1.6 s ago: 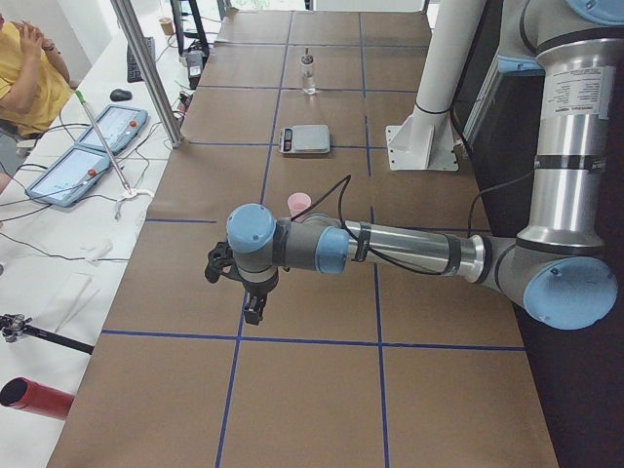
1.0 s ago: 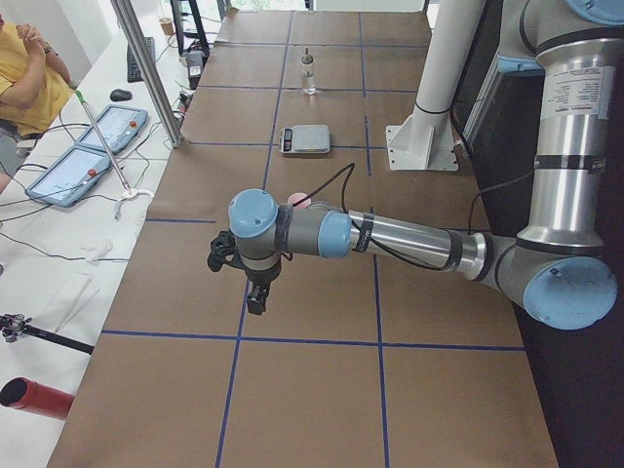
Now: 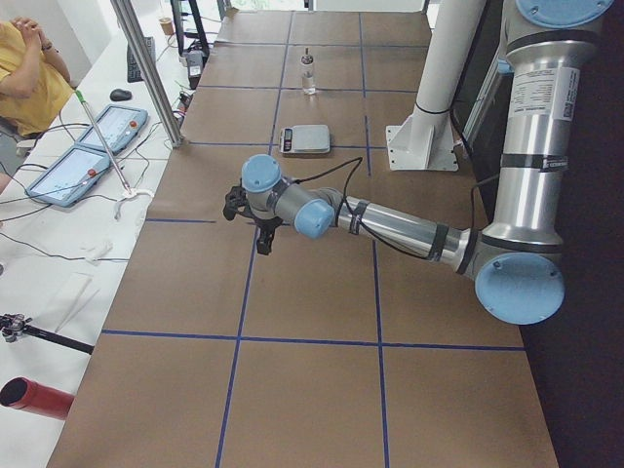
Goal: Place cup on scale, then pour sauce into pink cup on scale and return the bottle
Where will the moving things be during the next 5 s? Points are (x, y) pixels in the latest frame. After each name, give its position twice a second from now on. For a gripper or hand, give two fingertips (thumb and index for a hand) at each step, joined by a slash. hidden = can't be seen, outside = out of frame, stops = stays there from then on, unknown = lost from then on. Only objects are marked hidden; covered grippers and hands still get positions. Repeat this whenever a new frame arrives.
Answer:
pink cup: hidden hidden (299, 207) (298, 197) (296, 185) (294, 174) (296, 152) (300, 128) stops
robot's left gripper: (270, 244)/(279, 217) (289, 220)/(294, 196) (293, 221)/(298, 199) (294, 221)/(298, 202) (298, 214)/(300, 205) (295, 184)/(295, 183) (295, 148)/(295, 148) (301, 129)/(301, 129) stops

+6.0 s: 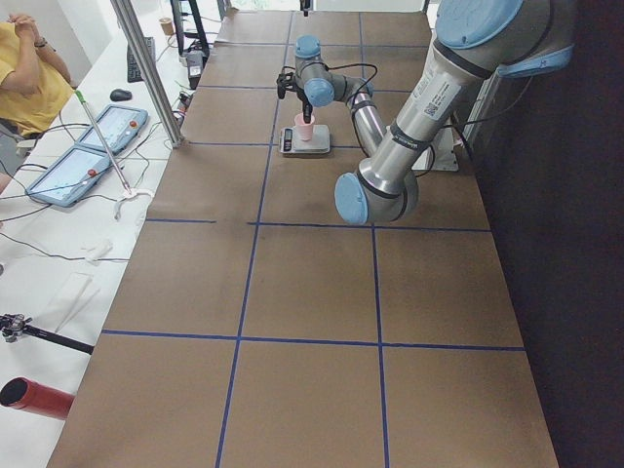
robot's left gripper: (309, 124)/(309, 115) (298, 123)/(299, 113) (294, 133)/(294, 122) (284, 142)/(284, 132) (275, 164)/(278, 153) (272, 168)/(275, 157) stops
robot's right gripper: (309, 17)/(306, 11) (310, 31)/(305, 25) (324, 50)/(321, 44) (332, 68)/(330, 61) (323, 76)/(322, 67) (314, 75)/(315, 64) (313, 77)/(314, 66) (312, 80)/(314, 68) (312, 83)/(313, 72) stops

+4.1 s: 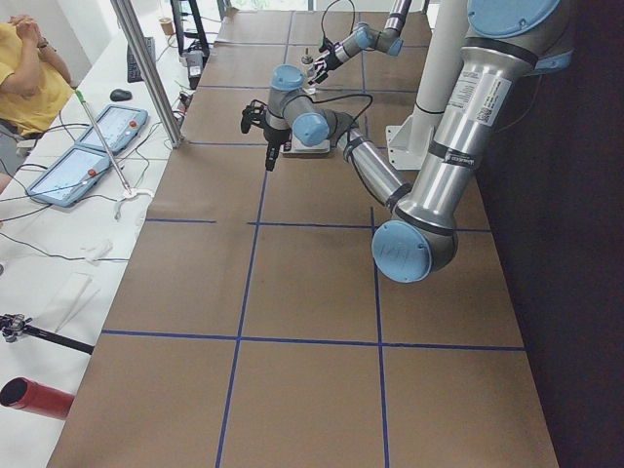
robot's right gripper: (312, 84)/(313, 72) (311, 86)/(312, 75) (308, 85)/(309, 74) (305, 83)/(307, 73) (304, 83)/(306, 73) (303, 80)/(304, 73) (301, 74)/(302, 65) (299, 80)/(299, 69) (295, 88)/(296, 75) (296, 91)/(295, 77) (294, 95)/(293, 79)

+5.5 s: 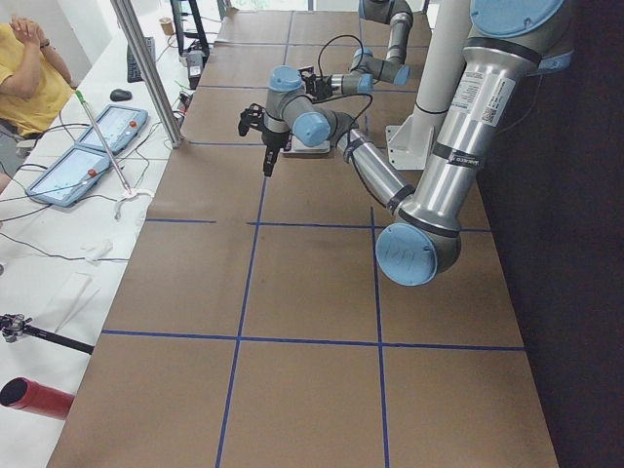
hand on the left: (19, 24)/(17, 19) (19, 25)/(17, 19) (20, 25)/(18, 19) (24, 10)/(19, 5) outside outside outside (32, 37)/(40, 32) stops
hand on the right: (29, 26)/(22, 19) (30, 27)/(23, 19) (31, 27)/(24, 19) (36, 19)/(38, 10) (37, 22)/(41, 14) (35, 29)/(40, 22) (33, 32)/(36, 25) (31, 35)/(31, 27) stops
robot's right gripper: (293, 94)/(291, 79) (293, 92)/(291, 78) (294, 90)/(291, 77) (294, 90)/(292, 77) (294, 89)/(291, 77) (294, 86)/(291, 77) (293, 84)/(290, 75) (293, 82)/(290, 73) (294, 78)/(291, 67) (298, 85)/(296, 71) (301, 90)/(300, 75)

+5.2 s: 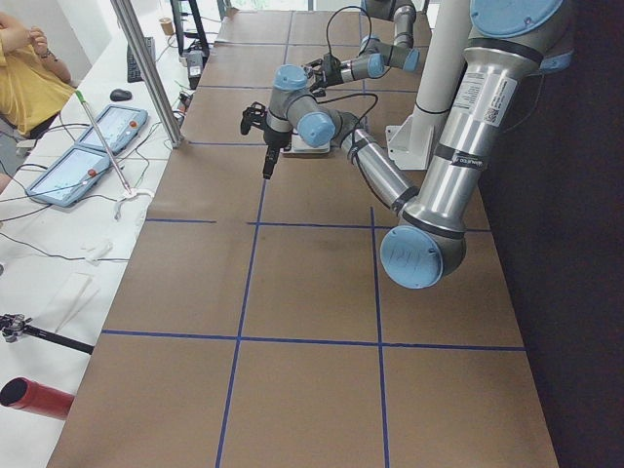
robot's left gripper: (267, 178)/(273, 159) (267, 175)/(273, 155) (264, 166)/(272, 146) (262, 163)/(270, 143) stops
robot's right gripper: (302, 91)/(301, 76) (303, 87)/(304, 76) (303, 79)/(305, 71) (301, 78)/(304, 70) (301, 82)/(303, 75) (301, 83)/(303, 75) (302, 83)/(304, 75) (303, 84)/(306, 73) (305, 84)/(308, 73) (312, 82)/(314, 71) (320, 79)/(321, 69)

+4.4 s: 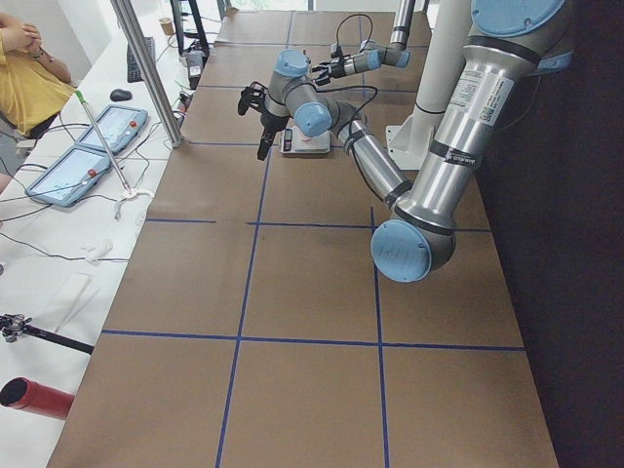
hand on the left: (28, 31)/(37, 32) (28, 31)/(36, 32) (28, 31)/(36, 31) (27, 31)/(35, 31) (28, 32)/(36, 32) (29, 32)/(37, 33) (30, 33)/(37, 34) (30, 35)/(38, 35) (28, 33)/(36, 33) (25, 31)/(33, 30) (41, 67)/(49, 68)
hand on the right: (27, 35)/(26, 25) (27, 35)/(26, 25) (27, 35)/(26, 25) (27, 35)/(26, 26) (28, 36)/(26, 26) (28, 37)/(26, 27) (29, 38)/(27, 29) (29, 41)/(27, 32) (29, 43)/(26, 35) (28, 45)/(24, 37) (45, 65)/(40, 58)
robot's left gripper: (261, 159)/(269, 139) (262, 159)/(269, 139) (262, 159)/(269, 139) (258, 168)/(268, 149) (247, 198)/(262, 179) (237, 252)/(255, 229) (237, 311)/(252, 281) (243, 335)/(255, 302) (234, 333)/(245, 300) (232, 336)/(245, 301) (245, 337)/(257, 301)
robot's right gripper: (310, 83)/(312, 72) (318, 80)/(320, 70) (326, 72)/(326, 63) (323, 65)/(322, 56) (311, 55)/(310, 46) (308, 43)/(307, 34) (314, 29)/(312, 23) (311, 24)/(309, 17) (304, 13)/(300, 5) (308, 5)/outside (315, 4)/outside

